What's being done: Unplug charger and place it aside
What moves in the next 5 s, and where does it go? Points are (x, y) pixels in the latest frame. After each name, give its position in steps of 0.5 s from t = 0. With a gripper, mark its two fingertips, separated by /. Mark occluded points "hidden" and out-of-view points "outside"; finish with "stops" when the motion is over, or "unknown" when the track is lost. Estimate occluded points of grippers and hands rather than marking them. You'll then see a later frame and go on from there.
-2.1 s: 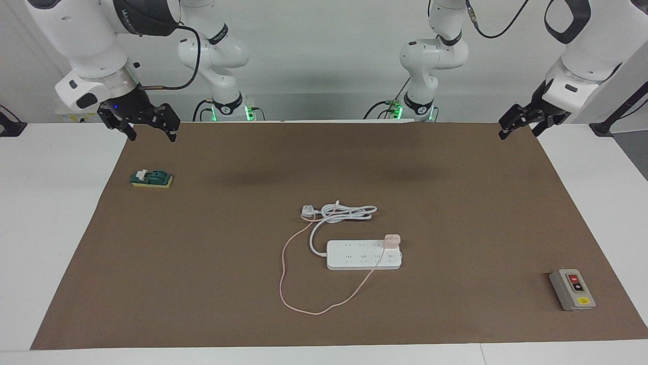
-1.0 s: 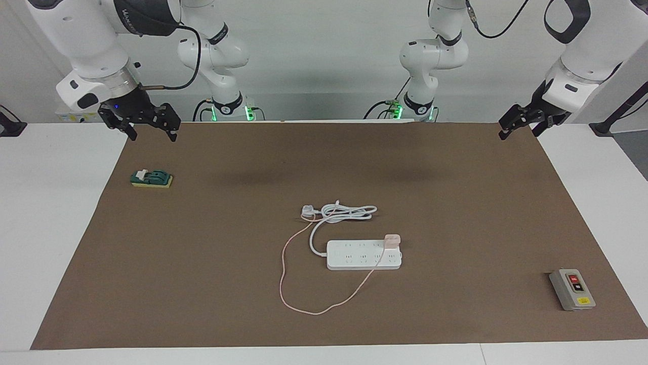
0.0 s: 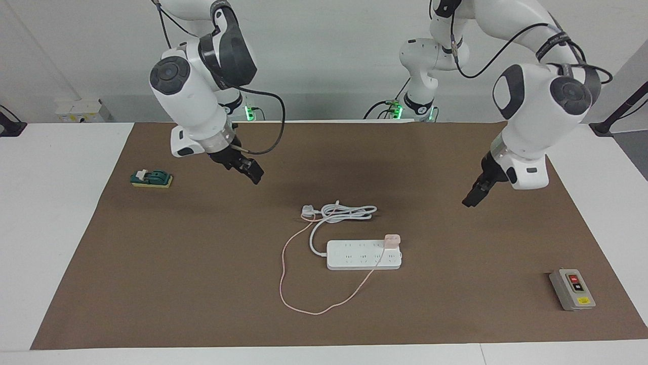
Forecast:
robot's left gripper: (467, 207)/(480, 184) (434, 246)/(437, 218) (419, 259)/(418, 232) (410, 265)/(408, 237) (403, 262)/(402, 235) (399, 260)/(399, 233) (397, 251)/(397, 236) stops
robot's right gripper: (234, 169)/(258, 182) (283, 187)/(298, 209) (318, 207)/(325, 232) (334, 225)/(336, 252) (338, 234)/(342, 261) (339, 236)/(342, 264) (338, 241)/(342, 268) stops

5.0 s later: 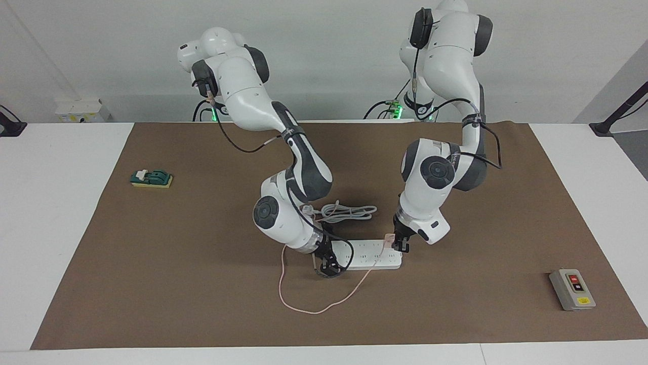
pink charger: (392, 240) (400, 236) (438, 224) (493, 209) (515, 212) (495, 230) (488, 236) stops
robot's left gripper: (397, 247)/(397, 238) (403, 244)/(403, 234) (443, 231)/(443, 221) (500, 217)/(500, 207) (524, 216)/(526, 208) (521, 218)/(525, 199) (525, 216)/(533, 194) (533, 182)/(554, 167) (526, 146)/(554, 138) (517, 139)/(546, 133) (510, 139)/(541, 136)
robot's right gripper: (338, 243)/(342, 269) (338, 243)/(342, 269) (338, 243)/(342, 269) (339, 241)/(343, 268) (332, 228)/(337, 257) (301, 210)/(307, 240) (260, 184)/(267, 214) (215, 169)/(233, 191) (155, 150)/(188, 156) (136, 128)/(174, 126) (141, 134)/(178, 132)

